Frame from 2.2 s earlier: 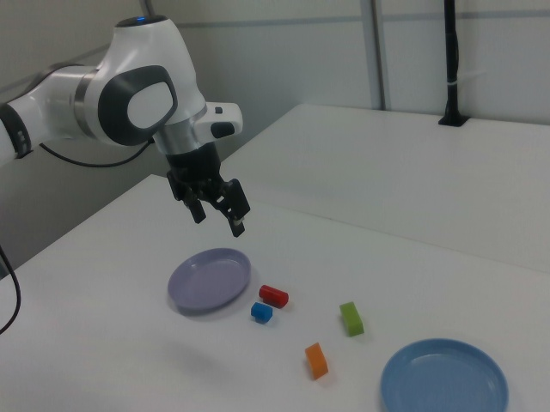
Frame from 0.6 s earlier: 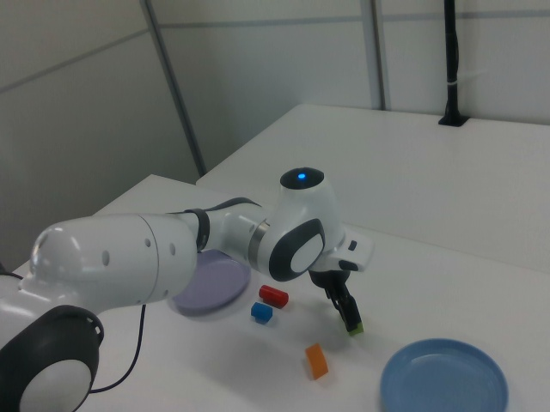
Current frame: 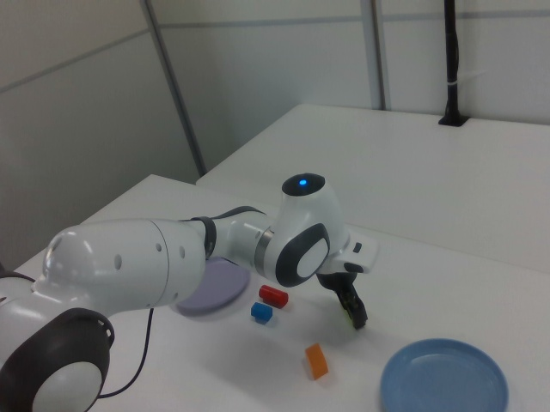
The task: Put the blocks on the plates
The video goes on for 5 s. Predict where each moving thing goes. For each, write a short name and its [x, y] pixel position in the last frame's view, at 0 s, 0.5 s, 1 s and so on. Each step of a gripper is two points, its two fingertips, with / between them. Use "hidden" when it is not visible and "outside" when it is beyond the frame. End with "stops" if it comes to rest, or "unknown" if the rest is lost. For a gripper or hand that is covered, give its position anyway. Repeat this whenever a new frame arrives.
green block: [352, 318] [402, 334] [432, 350] [433, 364] [434, 379] [434, 384] stops
orange block: [316, 360] [316, 360] [316, 360] [316, 360] [316, 360] [317, 362] [316, 366] [315, 369] [316, 371] [334, 372] [374, 373]
gripper: [360, 325]/[347, 305] [401, 321]/[384, 299] [452, 389]/[429, 363] [448, 401]/[422, 372] [414, 376]/[384, 340] [340, 373]/[320, 342] [338, 381]/[324, 358] [321, 372]/[301, 343] [328, 386]/[301, 366] [327, 368]/[316, 359] [387, 356]/[375, 344]

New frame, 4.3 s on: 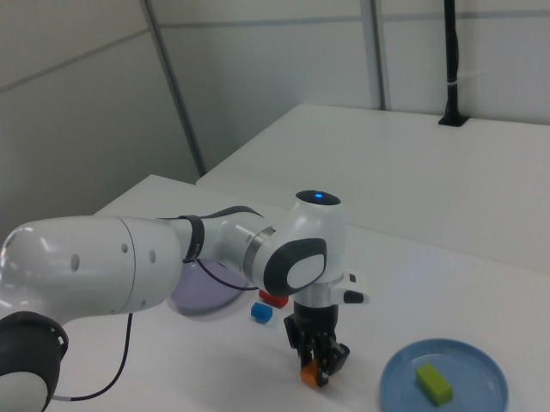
orange block: [316, 372] [357, 373] [398, 374] [418, 380] [411, 394] stops
red cylinder block: [273, 296] [273, 296] [273, 296] [273, 296] [273, 296] [273, 296] [273, 296] [273, 296] [273, 296] [273, 296] [262, 292]
gripper: [324, 384]/[307, 371] [356, 344]/[345, 333] [421, 372]/[408, 358] [431, 387]/[414, 369] [427, 365]/[393, 330] [331, 303]/[300, 283] [297, 299]/[264, 286] [295, 301]/[263, 290] [293, 300]/[261, 289] [288, 298]/[261, 289] [287, 289]/[265, 282]

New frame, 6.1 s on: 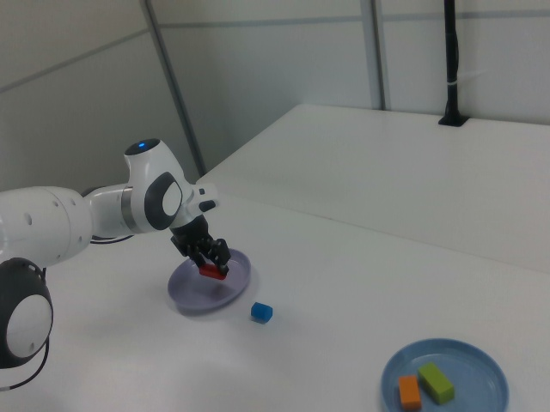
red cylinder block: [212, 270] [212, 277] [212, 284] stops
blue cube: [261, 312] [261, 312] [261, 312] [261, 312] [262, 306] [255, 297] [244, 288] [232, 279] stops
gripper: [225, 272]/[205, 268] [228, 274]/[200, 267] [270, 283]/[239, 278] [280, 312]/[248, 308] [272, 317]/[257, 315] [253, 282]/[238, 280] [220, 269]/[208, 266] [229, 266]/[207, 260] [244, 251]/[216, 243] [236, 245]/[205, 237] [251, 242]/[218, 230]

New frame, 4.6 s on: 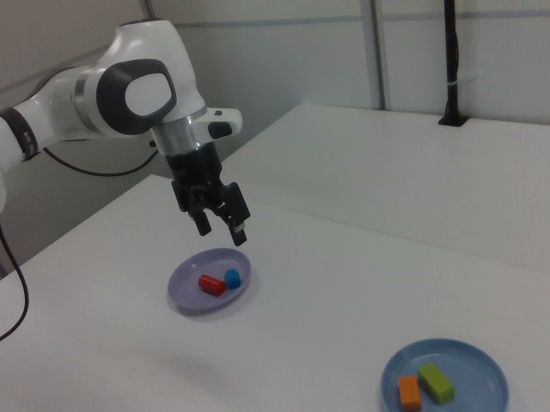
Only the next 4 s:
gripper: [240, 243]/[208, 234] [250, 243]/[218, 229] [251, 245]/[218, 227] [253, 242]/[218, 225] [259, 238]/[218, 227] stops

